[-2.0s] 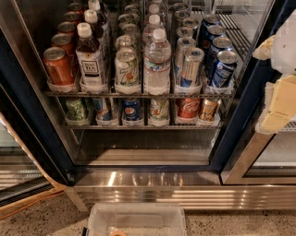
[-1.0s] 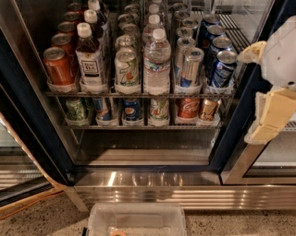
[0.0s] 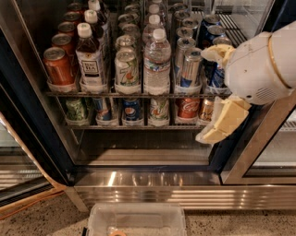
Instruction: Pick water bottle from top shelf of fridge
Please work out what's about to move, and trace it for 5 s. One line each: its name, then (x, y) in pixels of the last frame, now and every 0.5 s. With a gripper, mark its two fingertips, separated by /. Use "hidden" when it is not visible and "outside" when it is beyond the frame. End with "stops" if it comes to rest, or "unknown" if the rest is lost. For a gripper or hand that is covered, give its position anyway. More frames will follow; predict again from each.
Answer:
robot gripper with yellow fingers: (201, 53)/(196, 139) (193, 47)/(184, 133) (188, 43)/(179, 130) (180, 50)/(160, 134) (172, 57)/(140, 138) (167, 60)/(125, 138) (166, 54)/(117, 127) (163, 57)/(119, 123) (155, 62)/(124, 107) (160, 63)/(134, 96) (186, 59)/(147, 96)

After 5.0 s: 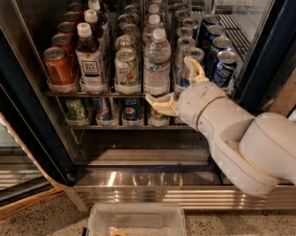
robot gripper with yellow fingers: (186, 59)/(147, 96) (161, 67)/(130, 99) (154, 67)/(123, 101) (156, 65)/(122, 98) (162, 60)/(122, 93) (171, 61)/(130, 92) (177, 61)/(137, 93) (174, 62)/(138, 94) (171, 65)/(136, 94) (168, 68)/(134, 94) (168, 64)/(133, 89)

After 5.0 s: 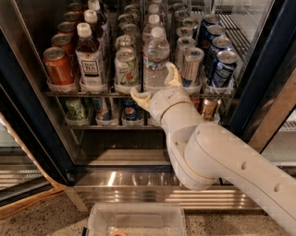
robot gripper with yellow fingers: (168, 64)/(133, 89) (165, 57)/(131, 81) (167, 52)/(133, 77) (170, 49)/(137, 74) (174, 46)/(142, 71) (175, 45)/(142, 71) (178, 43)/(141, 71) (178, 43)/(140, 73) (179, 41)/(138, 76) (175, 44)/(140, 74) (171, 46)/(141, 71)

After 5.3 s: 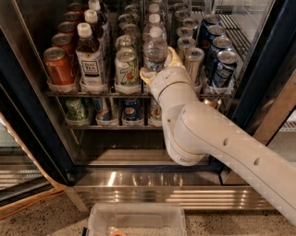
clear water bottle with white cap: (155, 60) (154, 60) (152, 59) (147, 53) (150, 44) (163, 32) (179, 31) (182, 41) (167, 60) (151, 80) (129, 77)
robot gripper with yellow fingers: (169, 48)/(142, 70) (166, 48)/(141, 69) (164, 48)/(140, 68) (159, 43)/(136, 61) (162, 34)/(138, 49) (176, 23)/(149, 35) (193, 22)/(164, 33) (197, 31)/(167, 43) (182, 49)/(151, 64) (167, 68)/(135, 85) (143, 62)/(112, 83)

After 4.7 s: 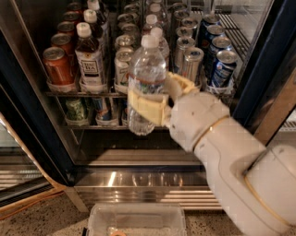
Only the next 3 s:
clear water bottle with white cap: (146, 87) (120, 72) (94, 58) (79, 49) (82, 53) (86, 57) (105, 80)
robot gripper with yellow fingers: (162, 74)/(129, 92) (134, 56)/(103, 78) (106, 38)/(76, 64) (89, 27)/(60, 58) (91, 29)/(65, 65) (94, 31)/(71, 73) (115, 48)/(90, 101)

